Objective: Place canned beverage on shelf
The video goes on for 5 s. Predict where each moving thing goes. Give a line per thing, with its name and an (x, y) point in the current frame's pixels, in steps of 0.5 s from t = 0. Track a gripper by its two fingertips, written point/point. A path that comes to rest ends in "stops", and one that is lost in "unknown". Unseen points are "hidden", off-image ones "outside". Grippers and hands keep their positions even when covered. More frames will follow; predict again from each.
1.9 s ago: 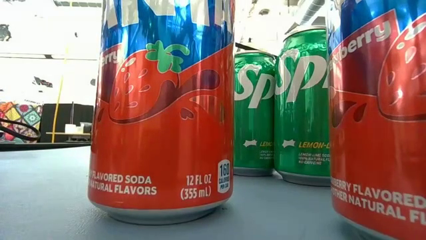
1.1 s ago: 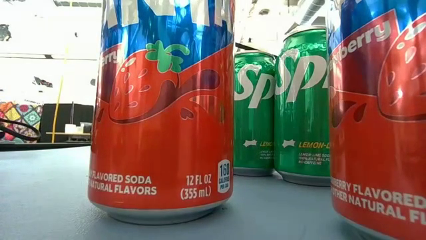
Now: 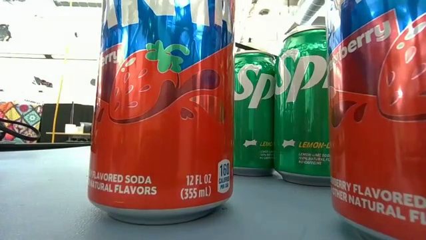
red soda can: hidden hidden hidden hidden hidden hidden hidden (304, 0) (251, 9) (220, 47) hidden
right gripper: outside outside outside outside outside outside outside outside outside (196, 23)/(253, 37) (156, 67)/(223, 70)

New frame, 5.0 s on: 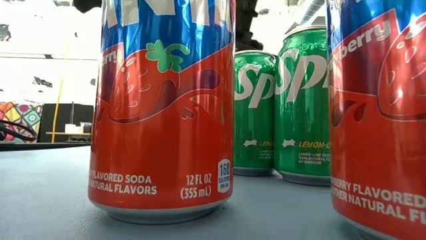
right gripper: (156, 67)/(223, 70) (146, 83)/(220, 83) (143, 85)/(222, 85) (137, 85)/(224, 85) (147, 60)/(229, 62) outside outside outside outside outside outside

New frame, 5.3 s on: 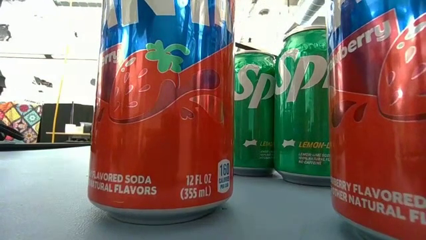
left gripper: outside outside outside outside outside outside outside outside outside (135, 63)/(177, 46) (130, 71)/(171, 54)

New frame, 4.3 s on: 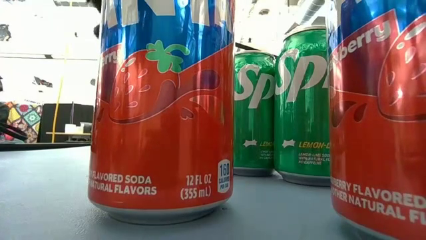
left gripper: (136, 60)/(180, 43) (132, 68)/(174, 51) (127, 75)/(168, 58) (128, 75)/(166, 60) (130, 72)/(166, 59) (130, 70)/(166, 57) outside outside outside outside outside

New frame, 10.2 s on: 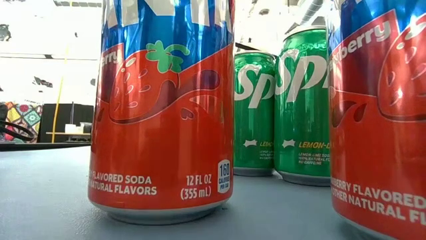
right gripper: outside outside (170, 27)/(223, 37) (151, 58)/(208, 63) (136, 84)/(196, 84) (132, 86)/(203, 86) (126, 75)/(200, 75) outside outside outside outside

